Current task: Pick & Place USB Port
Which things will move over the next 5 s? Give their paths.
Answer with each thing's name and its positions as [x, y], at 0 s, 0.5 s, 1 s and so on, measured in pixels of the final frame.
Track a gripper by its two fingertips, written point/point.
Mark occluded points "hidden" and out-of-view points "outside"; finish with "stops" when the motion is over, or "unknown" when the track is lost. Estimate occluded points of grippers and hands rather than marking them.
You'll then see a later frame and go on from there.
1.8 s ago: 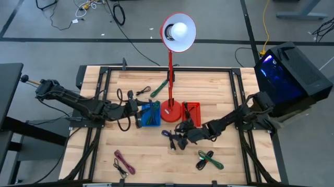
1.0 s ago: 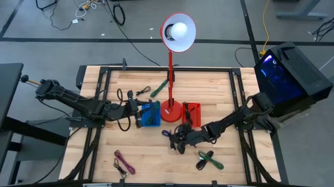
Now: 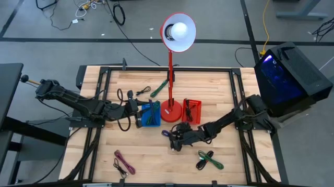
small black USB cable bundle: [172, 141] [174, 139] [176, 133] [183, 123] [192, 112] stops
robot's left gripper: [151, 103]/[152, 107] [151, 103]/[152, 107] [150, 103]/[152, 107] [150, 103]/[152, 107] [150, 103]/[152, 107] [150, 103]/[152, 107] [150, 103]/[152, 107] [150, 103]/[152, 107] [155, 115]/[155, 120] [158, 130]/[159, 133] [164, 135]/[166, 138]
robot's right gripper: [169, 137]/[171, 133] [166, 137]/[167, 136] [162, 138]/[162, 138] [179, 116]/[179, 116] [191, 103]/[191, 103] [191, 103]/[191, 103] [189, 103]/[191, 103] [187, 103]/[190, 102] [174, 119]/[175, 115] [176, 117]/[177, 114] [177, 120]/[178, 117]

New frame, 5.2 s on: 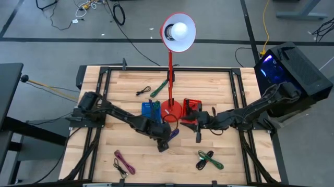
purple cable bundle: [169, 140] [169, 140] [169, 140] [169, 141] [169, 141] [168, 141] [169, 141] [157, 128] [145, 115] [143, 114] [143, 112]
robot's left gripper: [165, 136]/[166, 139] [166, 134]/[168, 138] [167, 135]/[169, 138] [168, 136]/[170, 139] [168, 138]/[170, 141] [168, 141]/[168, 141] [170, 140]/[170, 140] [164, 133]/[164, 133] [146, 114]/[146, 114] stops

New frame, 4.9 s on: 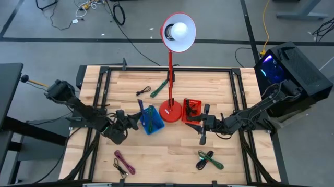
purple cable bundle: [142, 112] [145, 113] [148, 115] stops
robot's left gripper: [142, 113]/[142, 113] [145, 114]/[145, 114] [147, 115]/[147, 115] [147, 114]/[149, 114] [147, 112]/[150, 113] [147, 109]/[149, 110] [149, 121]/[151, 123] [154, 136]/[156, 139] [152, 136]/[155, 139] [149, 134]/[152, 136] [149, 131]/[152, 133]

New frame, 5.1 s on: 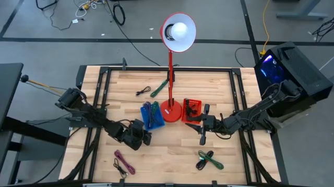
green cable bundle: [211, 160] [211, 160] [211, 160] [211, 160] [211, 160] [212, 161] [216, 162] [212, 159] [199, 153] [187, 148] [184, 147]
robot's left gripper: [148, 132]/[152, 133] [142, 132]/[145, 133] [137, 141]/[139, 145] [138, 139]/[139, 143] [138, 139]/[140, 143] [138, 139]/[140, 143] [138, 139]/[140, 143] [139, 139]/[140, 143] [139, 137]/[141, 141] [146, 129]/[147, 134] [148, 132]/[149, 137]
robot's right gripper: [185, 123]/[186, 119] [185, 123]/[186, 119] [187, 134]/[187, 130] [196, 158]/[196, 154] [200, 156]/[201, 153] [201, 155]/[201, 152] [202, 158]/[202, 154] [200, 157]/[200, 157] [196, 150]/[196, 150] [188, 137]/[188, 137] [188, 152]/[188, 149]

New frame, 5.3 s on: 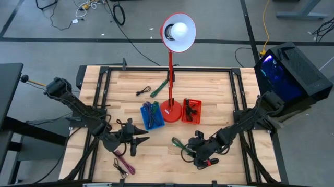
green cable bundle: [184, 147] [184, 147] [184, 146] [180, 144] [172, 133] [167, 124] [165, 121] [163, 118] [159, 116] [153, 114] [149, 113]
robot's left gripper: [148, 133]/[149, 138] [148, 133]/[149, 138] [148, 134]/[149, 139] [149, 133]/[150, 138] [156, 130]/[155, 136] [160, 122]/[159, 128] [167, 118]/[167, 124] [174, 116]/[174, 117] [162, 103]/[162, 104] [156, 104]/[156, 104] [153, 108]/[154, 108]
robot's right gripper: [187, 154]/[188, 147] [186, 151]/[187, 144] [186, 150]/[188, 145] [184, 146]/[184, 146] [175, 134]/[175, 134] [170, 127]/[170, 126] [168, 122]/[168, 121] [166, 122]/[166, 122] [169, 127]/[169, 123] [173, 133]/[173, 129] [173, 131]/[173, 128]

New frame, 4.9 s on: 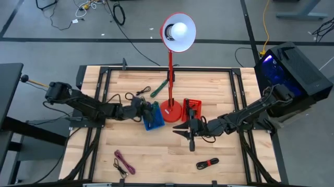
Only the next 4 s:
robot's left gripper: [153, 108]/[153, 108] [155, 111]/[155, 111] [155, 111]/[156, 112] [154, 106]/[157, 108] [152, 106]/[155, 108] [151, 94]/[154, 97] [133, 75]/[137, 79] [137, 85]/[139, 88] [138, 92]/[140, 96]
robot's right gripper: [173, 131]/[173, 128] [173, 131]/[173, 128] [173, 131]/[173, 128] [173, 131]/[173, 128] [173, 131]/[173, 128] [173, 132]/[173, 129] [172, 130]/[173, 126] [172, 125]/[172, 122] [172, 124]/[173, 121]

